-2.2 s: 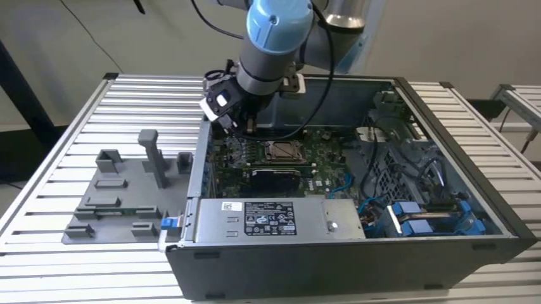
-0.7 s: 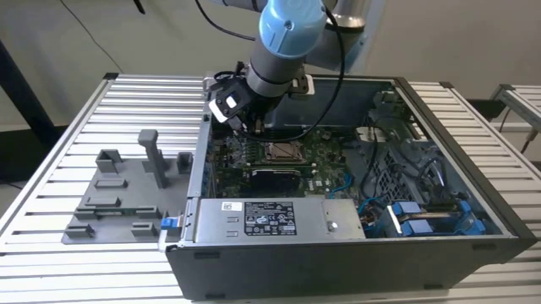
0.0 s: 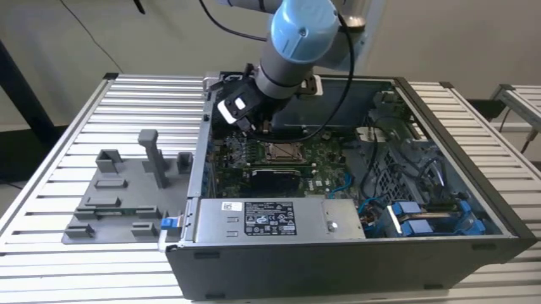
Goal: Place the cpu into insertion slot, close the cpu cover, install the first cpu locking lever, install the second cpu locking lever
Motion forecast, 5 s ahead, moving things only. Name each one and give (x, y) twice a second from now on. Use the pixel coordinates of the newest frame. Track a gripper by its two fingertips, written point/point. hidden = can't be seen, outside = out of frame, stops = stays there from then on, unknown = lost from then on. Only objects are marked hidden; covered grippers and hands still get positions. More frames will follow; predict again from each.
gripper: (253, 125)/(253, 125) (257, 125)/(257, 125) (262, 125)/(262, 125) (266, 126)/(266, 125) (266, 126)/(266, 125) (266, 129)/(266, 129) (267, 131)/(267, 131) (268, 128)/(268, 128) (267, 128)/(267, 128) (270, 129)/(270, 129) (275, 130)/(275, 129)

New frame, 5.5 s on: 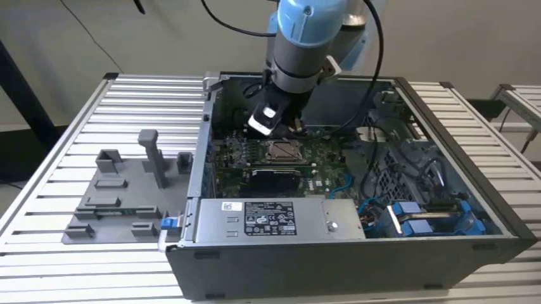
gripper: (280, 130)/(280, 130) (278, 130)/(278, 130) (275, 131)/(275, 131) (274, 132)/(274, 131) (272, 131)/(272, 131) (270, 133)/(270, 132) (269, 133)/(269, 133) (269, 134)/(268, 134) (272, 136)/(272, 136) (277, 137)/(277, 137) (278, 135)/(278, 135)

